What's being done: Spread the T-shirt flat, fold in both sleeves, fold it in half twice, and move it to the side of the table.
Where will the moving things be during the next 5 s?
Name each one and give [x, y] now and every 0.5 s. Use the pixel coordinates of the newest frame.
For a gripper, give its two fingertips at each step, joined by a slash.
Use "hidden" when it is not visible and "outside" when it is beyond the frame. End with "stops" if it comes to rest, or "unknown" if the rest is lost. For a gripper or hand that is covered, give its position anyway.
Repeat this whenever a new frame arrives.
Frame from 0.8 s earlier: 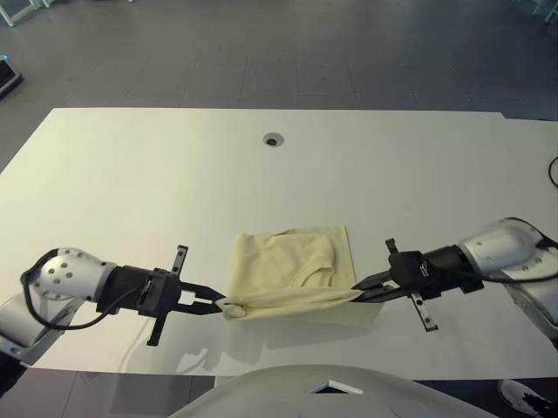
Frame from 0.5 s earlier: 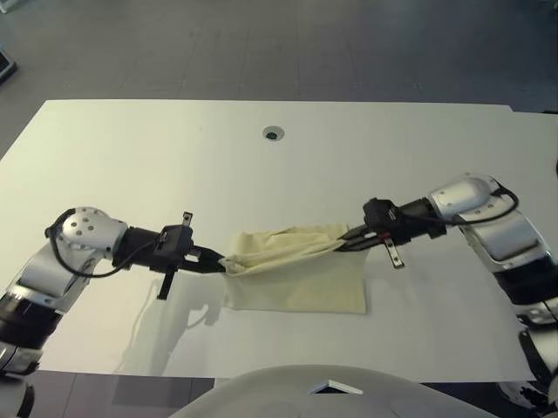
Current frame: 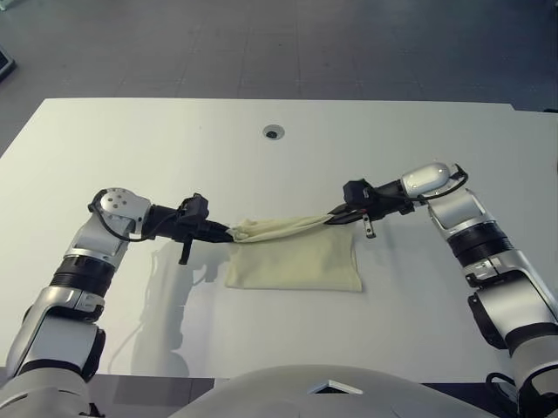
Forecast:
pale yellow T-shirt: [294, 255] [295, 241] [295, 241] [295, 240] [295, 240] [297, 237] [299, 232] [301, 232] [300, 231] [306, 226] [355, 212]
left gripper: [234, 230]/[234, 239] [242, 199]/[248, 212] [215, 148]/[238, 167] [222, 159]/[244, 184] [255, 233]/[260, 253] [254, 254]/[256, 257] [249, 232]/[252, 237] [243, 202]/[251, 222] [234, 203]/[256, 240] [233, 206]/[261, 251] [234, 207]/[261, 252]
right gripper: [326, 214]/[323, 223] [326, 203]/[323, 215] [327, 177]/[320, 196] [311, 179]/[305, 195] [280, 205]/[279, 210] [268, 202]/[269, 205] [280, 186]/[281, 189] [284, 159]/[285, 162] [263, 188]/[263, 191] [276, 181]/[277, 185] [343, 169]/[344, 174]

